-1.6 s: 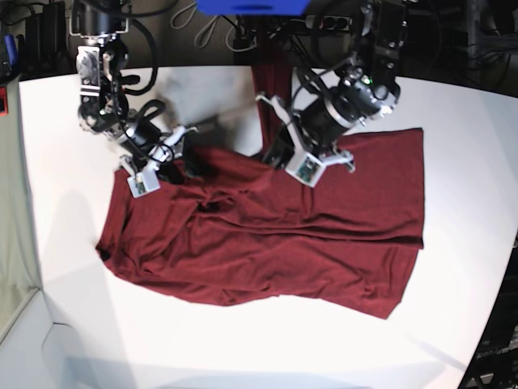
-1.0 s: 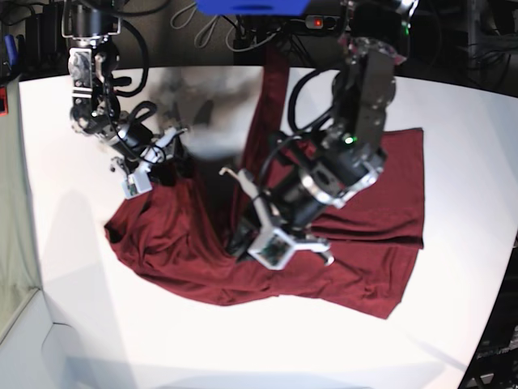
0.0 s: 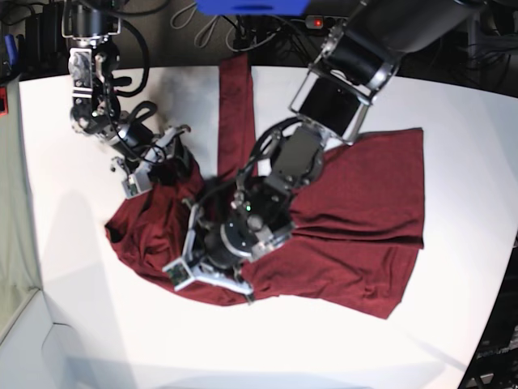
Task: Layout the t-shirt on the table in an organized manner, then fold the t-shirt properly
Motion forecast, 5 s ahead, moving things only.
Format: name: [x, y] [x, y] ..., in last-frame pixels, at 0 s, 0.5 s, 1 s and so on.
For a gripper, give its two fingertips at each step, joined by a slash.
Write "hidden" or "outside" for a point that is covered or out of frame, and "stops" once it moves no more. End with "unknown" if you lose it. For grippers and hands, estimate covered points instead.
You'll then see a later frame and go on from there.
robot's left gripper: [194, 276]/[193, 273] [239, 256]/[208, 222] [247, 152]/[213, 119] [255, 100]/[224, 70] [241, 99]/[225, 83] [308, 118]/[305, 116] [436, 153]/[433, 152] [468, 140]/[465, 139] [476, 137]/[473, 136] [477, 128]/[474, 127] [474, 109]/[471, 108]
robot's right gripper: [193, 178]/[177, 185] [193, 183]/[177, 190] [191, 188]/[174, 196] [188, 188]/[171, 196] [188, 187]/[172, 194] [188, 189]/[172, 197] [164, 190]/[147, 197] [153, 189]/[136, 195] [161, 168]/[144, 173] [132, 178]/[131, 178] [99, 194]/[98, 194]

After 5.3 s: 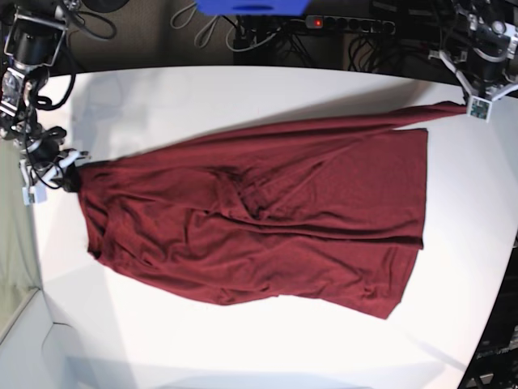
dark red t-shirt: [273, 211] [266, 207] [262, 214] stops
robot's left gripper: [470, 103]/[467, 103] [396, 85]/[394, 83] [465, 166]/[462, 165] [452, 162]/[449, 161] [469, 150]/[445, 139] [476, 189]/[449, 181] [464, 178]/[440, 177] [460, 187]/[438, 190] [453, 186]/[431, 190] [448, 187]/[433, 189] [462, 214]/[461, 214]
robot's right gripper: [77, 193]/[76, 193] [65, 188]/[64, 188] [58, 187]/[57, 187] [58, 187]/[57, 187] [58, 188]/[57, 188] [59, 188]/[58, 188] [63, 187]/[61, 187] [66, 186]/[65, 186] [67, 186]/[66, 186] [65, 192]/[65, 192] [65, 193]/[64, 193]

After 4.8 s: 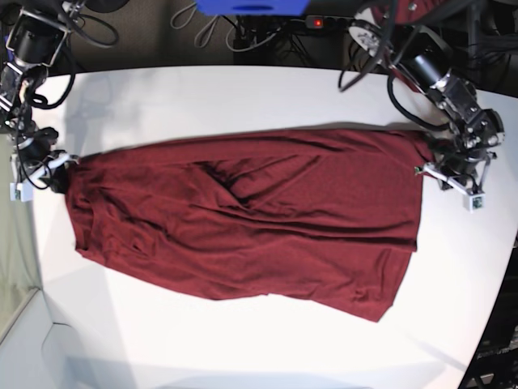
robot's left gripper: [441, 188]/[440, 188] [469, 193]/[468, 193] [452, 131]/[451, 131] [483, 163]/[482, 163] [485, 171]/[484, 171] [458, 115]/[456, 115] [426, 108]/[425, 108] [464, 176]/[463, 175] [447, 249]/[446, 248] [426, 146]/[425, 145] [448, 149]/[447, 149]

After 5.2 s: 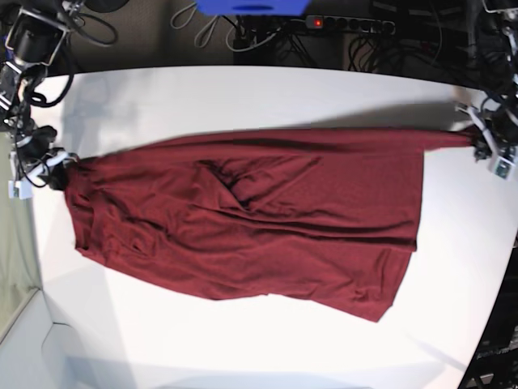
dark red t-shirt: [261, 215] [261, 214] [261, 213] [262, 212] [262, 212] [260, 213] [256, 209] [256, 199] [268, 193] [269, 192] [263, 190]
robot's left gripper: [474, 156]/[473, 156] [479, 169]/[477, 168] [425, 129]/[419, 125] [491, 160]/[463, 143] [435, 195]/[405, 184] [389, 182]/[361, 169] [417, 182]/[390, 170] [418, 182]/[391, 170] [448, 161]/[420, 149] [450, 170]/[421, 154] [456, 164]/[428, 155]
robot's right gripper: [64, 191]/[63, 191] [61, 188]/[60, 188] [63, 189]/[62, 189] [52, 213]/[36, 210] [131, 204]/[117, 205] [140, 179]/[138, 179] [119, 155]/[117, 155] [85, 148]/[83, 148] [73, 171]/[71, 172] [122, 164]/[120, 165] [101, 140]/[99, 140]

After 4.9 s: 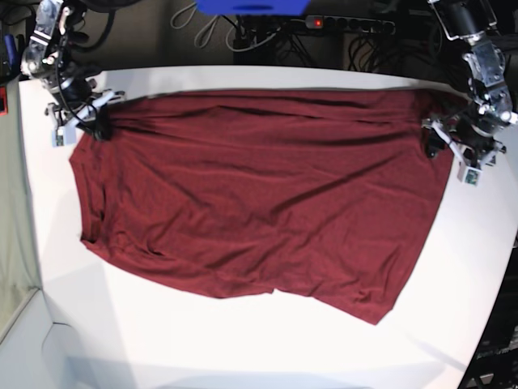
dark red t-shirt: [264, 190] [260, 190] [261, 184] [262, 178] [262, 173] [262, 173] [267, 166] [269, 162] stops
robot's left gripper: [458, 165]/[430, 155] [439, 155]/[411, 146] [457, 123]/[428, 110] [480, 182]/[449, 172] [434, 202]/[405, 194] [429, 193]/[402, 187] [443, 166]/[414, 153] [441, 226]/[409, 217] [289, 277]/[258, 263] [297, 286]/[263, 287] [291, 273]/[257, 268]
robot's right gripper: [109, 141]/[107, 141] [79, 157]/[77, 157] [73, 170]/[71, 170] [77, 193]/[75, 194] [97, 206]/[95, 206] [110, 186]/[108, 186] [99, 177]/[98, 177] [113, 208]/[111, 209] [126, 194]/[124, 194] [125, 191]/[123, 192] [125, 182]/[123, 183]

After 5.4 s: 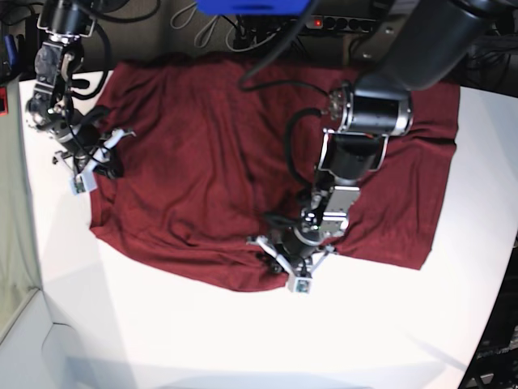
dark red t-shirt: [271, 161] [274, 163] [277, 165] [279, 166] [279, 166] [279, 166] [279, 166] [278, 175] [277, 183] stops
robot's left gripper: [276, 269]/[273, 269] [278, 356]/[275, 356] [218, 323]/[215, 320] [211, 297]/[189, 268] [307, 293]/[277, 281] [328, 270]/[298, 263] [306, 263]/[303, 262] [323, 332]/[321, 331] [338, 326]/[336, 325] [334, 311]/[332, 310] [347, 309]/[326, 303]
robot's right gripper: [121, 178]/[120, 178] [123, 174]/[121, 174] [123, 174]/[121, 174] [123, 175]/[122, 175] [128, 176]/[126, 176] [127, 176]/[125, 176] [127, 176]/[125, 177] [127, 174]/[125, 175] [127, 174]/[126, 175] [188, 191]/[186, 192] [244, 159]/[243, 160]

